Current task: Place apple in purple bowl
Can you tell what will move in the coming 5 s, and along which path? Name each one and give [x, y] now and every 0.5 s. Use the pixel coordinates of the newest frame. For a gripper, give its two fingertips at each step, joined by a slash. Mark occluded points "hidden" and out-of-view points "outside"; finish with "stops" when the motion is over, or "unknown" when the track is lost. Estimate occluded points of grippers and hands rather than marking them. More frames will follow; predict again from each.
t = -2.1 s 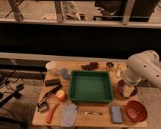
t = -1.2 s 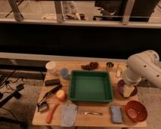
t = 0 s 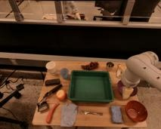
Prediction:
robot's right gripper: [124, 97]/[118, 78] [123, 97]/[117, 79] [123, 97]/[116, 79] [117, 101]/[109, 82] [98, 106]/[89, 87] [84, 108]/[72, 90] [84, 108]/[72, 90] [77, 106]/[67, 88] [69, 106]/[58, 89] [64, 106]/[54, 90] [61, 102]/[51, 87]

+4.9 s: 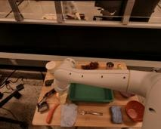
red-yellow apple: [61, 95] [61, 95] [61, 95] [61, 95] [61, 95] [61, 95] [61, 95] [61, 95] [61, 96] [62, 94] [63, 90]
robot's right gripper: [62, 103]/[52, 88] [59, 102]/[50, 87] [58, 103]/[48, 88] [59, 102]/[50, 88] [59, 103]/[50, 89] [61, 102]/[52, 88] [63, 102]/[54, 89] [62, 101]/[55, 91] [61, 99]/[56, 93] [61, 97]/[56, 91] [63, 92]/[58, 84]

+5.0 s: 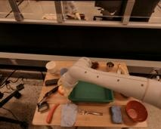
red-yellow apple: [63, 90] [75, 86] [85, 83] [86, 82] [87, 82] [91, 80] [103, 77] [111, 77] [115, 76] [120, 76] [124, 78]
robot's right gripper: [63, 92]/[58, 84] [72, 85]/[71, 81] [84, 82]/[83, 78] [84, 82]/[83, 78] [84, 82]/[83, 78] [87, 80]/[86, 76] [100, 77]/[100, 73] [113, 75]/[113, 72] [118, 75]/[119, 71] stops

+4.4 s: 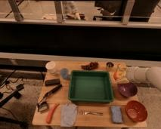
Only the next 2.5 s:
red-yellow apple: [119, 76] [123, 77] [127, 79] [130, 80] [130, 81] [131, 82]
robot's right gripper: [118, 75]/[119, 71] [118, 75]/[120, 71] [123, 75]/[124, 72] [129, 79]/[131, 75] [129, 80]/[131, 77] [130, 80]/[131, 77]

